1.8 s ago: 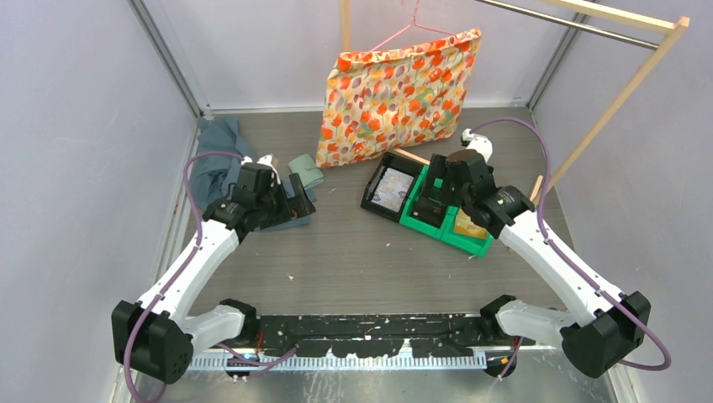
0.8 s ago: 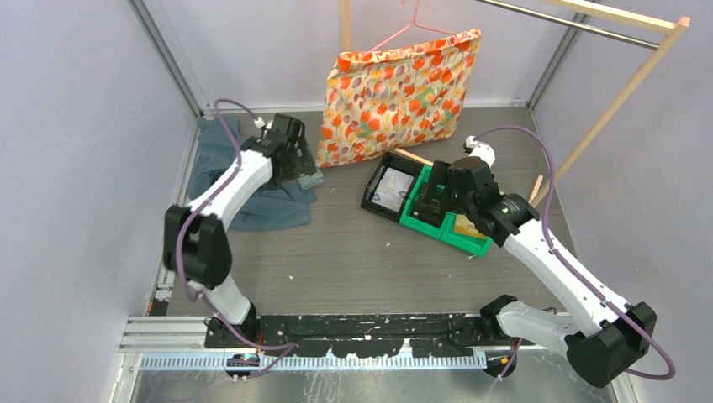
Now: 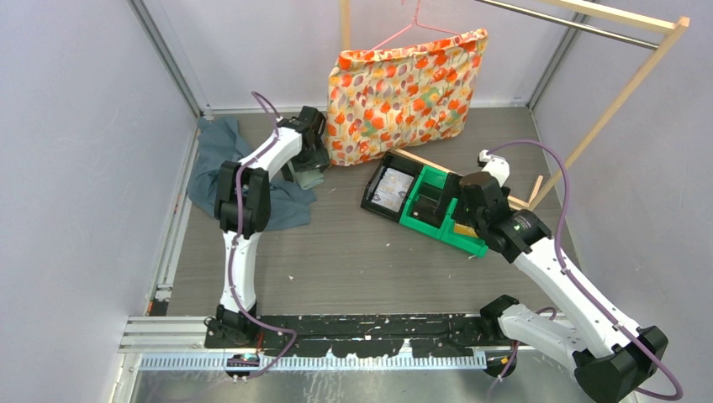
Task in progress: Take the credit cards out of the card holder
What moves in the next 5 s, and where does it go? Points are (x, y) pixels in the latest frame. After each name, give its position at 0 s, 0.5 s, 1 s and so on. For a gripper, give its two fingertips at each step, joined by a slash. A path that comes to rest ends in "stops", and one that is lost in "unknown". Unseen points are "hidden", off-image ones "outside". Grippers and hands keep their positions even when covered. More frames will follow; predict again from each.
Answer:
green card holder: (305, 171) (306, 172) (310, 188) (321, 218) (326, 230) stops
robot's left gripper: (293, 180)/(320, 170) (299, 183)/(320, 175) (301, 192)/(320, 185) (314, 236)/(340, 233) (294, 222)/(320, 214) (287, 238)/(310, 228) (294, 240)/(317, 229) stops
robot's right gripper: (441, 202)/(475, 211) (439, 202)/(473, 211) (438, 203)/(472, 212) (436, 205)/(470, 214) (399, 224)/(432, 227) (343, 223)/(368, 220) (331, 223)/(348, 220) (328, 226)/(344, 224) (327, 228)/(341, 225) (329, 226)/(339, 224) (333, 224)/(336, 224)

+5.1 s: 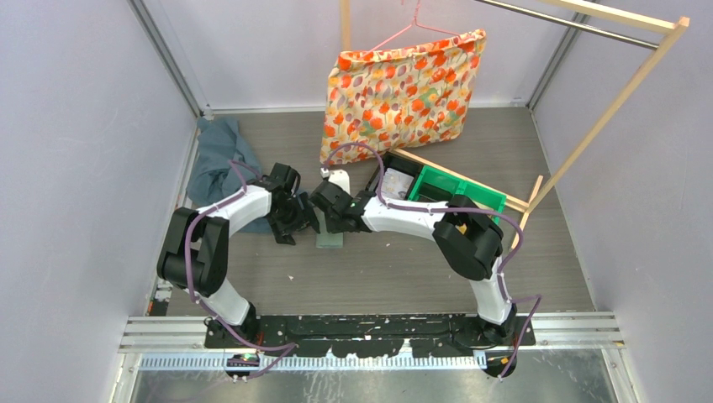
green card holder: (330, 230) (339, 230) (341, 230) (341, 230) (341, 231) (341, 232) (352, 237) stops
robot's left gripper: (295, 242)/(317, 231) (295, 242)/(318, 231) (304, 239)/(326, 228) (311, 242)/(331, 230) (311, 242)/(331, 230) (310, 242)/(330, 230) (309, 235)/(334, 229) (332, 225)/(358, 232) (339, 237)/(363, 246) (348, 238)/(363, 245) (356, 236)/(356, 236)
robot's right gripper: (335, 224)/(337, 224) (346, 224)/(346, 224) (342, 225)/(352, 223) (341, 228)/(352, 226) (346, 224)/(346, 224) (353, 227)/(353, 227) (377, 243)/(389, 243) (398, 235)/(414, 238) (424, 239)/(442, 244) stops

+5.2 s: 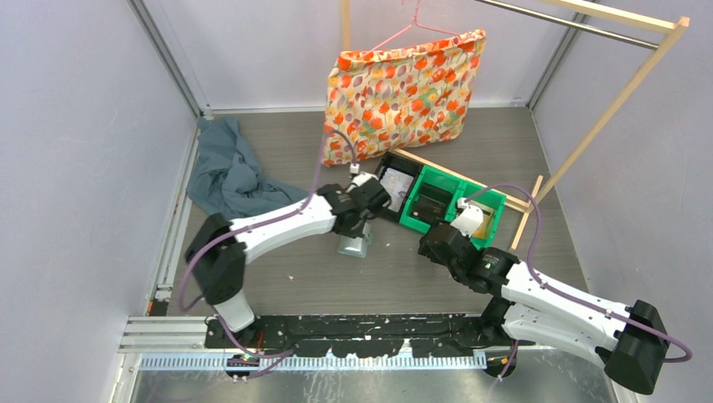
green card holder: (355, 239) (348, 239) (333, 239) (333, 239) stops
robot's left gripper: (348, 230)/(348, 230) (317, 239)/(318, 239) (314, 239)/(314, 239) (310, 239)/(311, 239) (311, 211)/(324, 208) (298, 221)/(309, 217) (294, 242)/(305, 237) (295, 243)/(305, 238) (315, 219)/(328, 215) (327, 231)/(344, 228) (318, 237)/(338, 238)
robot's right gripper: (422, 240)/(440, 246) (393, 230)/(407, 233) (347, 227)/(354, 228) (335, 230)/(342, 230) (338, 233)/(350, 234) (332, 237)/(349, 239) (324, 239)/(339, 241) (315, 232)/(329, 234) (340, 237)/(354, 241) (352, 241)/(364, 245) (360, 245)/(375, 250)

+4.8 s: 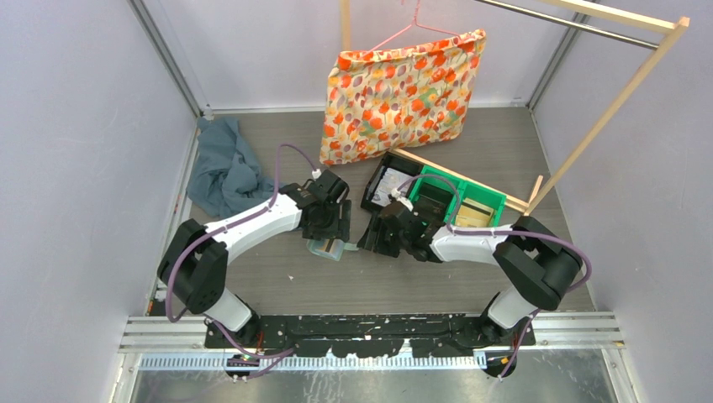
green card holder: (328, 242) (329, 242) (330, 240) (346, 243) (350, 244) (369, 254) stops
robot's left gripper: (321, 238)/(345, 238) (315, 237)/(335, 238) (311, 234)/(332, 236) (305, 220)/(326, 219) (318, 228)/(338, 227) (323, 229)/(342, 228) (340, 239)/(357, 237) (351, 248)/(367, 245) (368, 251)/(381, 247) (388, 264)/(401, 261) (366, 230)/(380, 226)
robot's right gripper: (359, 245)/(374, 249) (354, 244)/(364, 249) (360, 248)/(361, 248) (354, 232)/(355, 232) (378, 249)/(378, 249) (408, 272)/(409, 272) (405, 269)/(406, 269) (405, 268)/(405, 268) (405, 268)/(405, 268) (416, 266)/(429, 268) (401, 254)/(412, 255)

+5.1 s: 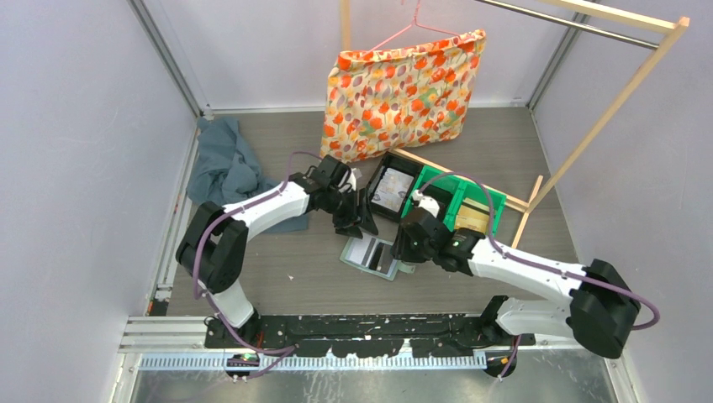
green card holder: (371, 257) (371, 257) (373, 257) (375, 259) (391, 264) stops
robot's left gripper: (364, 236)/(378, 232) (353, 242)/(368, 238) (355, 247)/(370, 243) (362, 248)/(376, 243) (379, 251)/(393, 247) (385, 249)/(399, 246) (374, 256)/(389, 253) (377, 258)/(390, 255) (373, 259)/(387, 256) stops
robot's right gripper: (392, 251)/(402, 252) (388, 252)/(395, 253) (389, 253)/(395, 255) (386, 251)/(392, 253) (402, 254)/(412, 256) (408, 253)/(419, 256) (423, 261)/(431, 264) stops

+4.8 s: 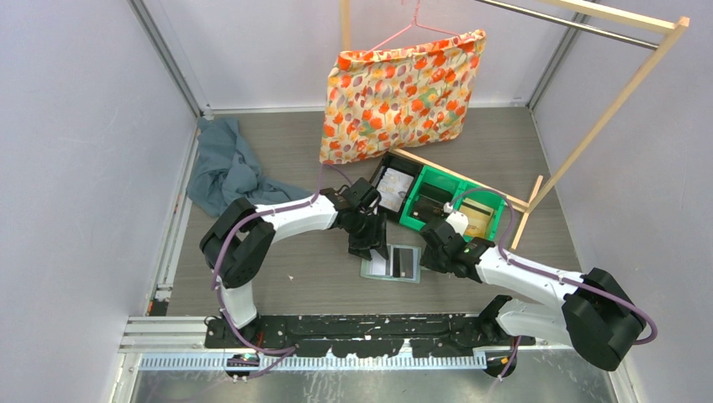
robot's left gripper: (372, 259)/(388, 257) (370, 259)/(386, 258) (372, 260)/(388, 259) (386, 260)/(400, 257) (401, 256)/(415, 252) (396, 252)/(410, 248) (366, 256)/(378, 253) (365, 260)/(373, 257) stops
robot's right gripper: (422, 260)/(429, 262) (421, 260)/(427, 262) (420, 259)/(426, 261) (420, 259)/(426, 261) (420, 259)/(426, 261) (421, 255)/(428, 258) (389, 252)/(395, 255) (389, 259)/(393, 262) (387, 259)/(390, 260) (390, 259)/(390, 259) (397, 260)/(397, 260)

